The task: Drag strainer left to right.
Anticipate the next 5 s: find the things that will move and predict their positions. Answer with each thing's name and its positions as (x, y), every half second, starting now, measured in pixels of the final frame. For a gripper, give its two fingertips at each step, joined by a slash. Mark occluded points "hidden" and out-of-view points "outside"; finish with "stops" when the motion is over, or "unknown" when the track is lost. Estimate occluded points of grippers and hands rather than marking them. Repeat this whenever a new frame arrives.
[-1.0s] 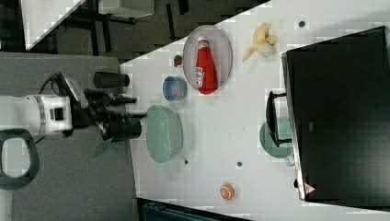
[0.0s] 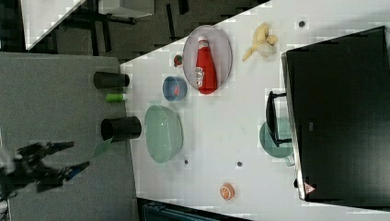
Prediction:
green oval strainer: (163, 134) (163, 134) (165, 135) (167, 137) (169, 137) (170, 134) (181, 131) (195, 127) (209, 124) (223, 123) (233, 121)
black robot gripper: (74, 144)/(90, 163) (117, 144)/(124, 163) (141, 139)/(147, 161) (159, 133)/(165, 157) (172, 128)/(178, 153) (174, 125)/(180, 149) (186, 122)/(192, 147) (202, 118)/(208, 144) (219, 115)/(225, 142) (235, 113)/(242, 141) (238, 111)/(247, 140)

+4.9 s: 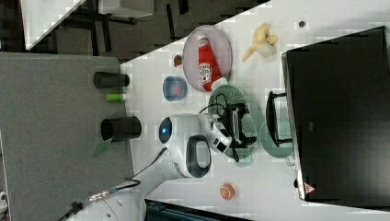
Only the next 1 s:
black robot gripper: (248, 111)/(256, 140) (207, 111)/(217, 140) (166, 111)/(178, 139)

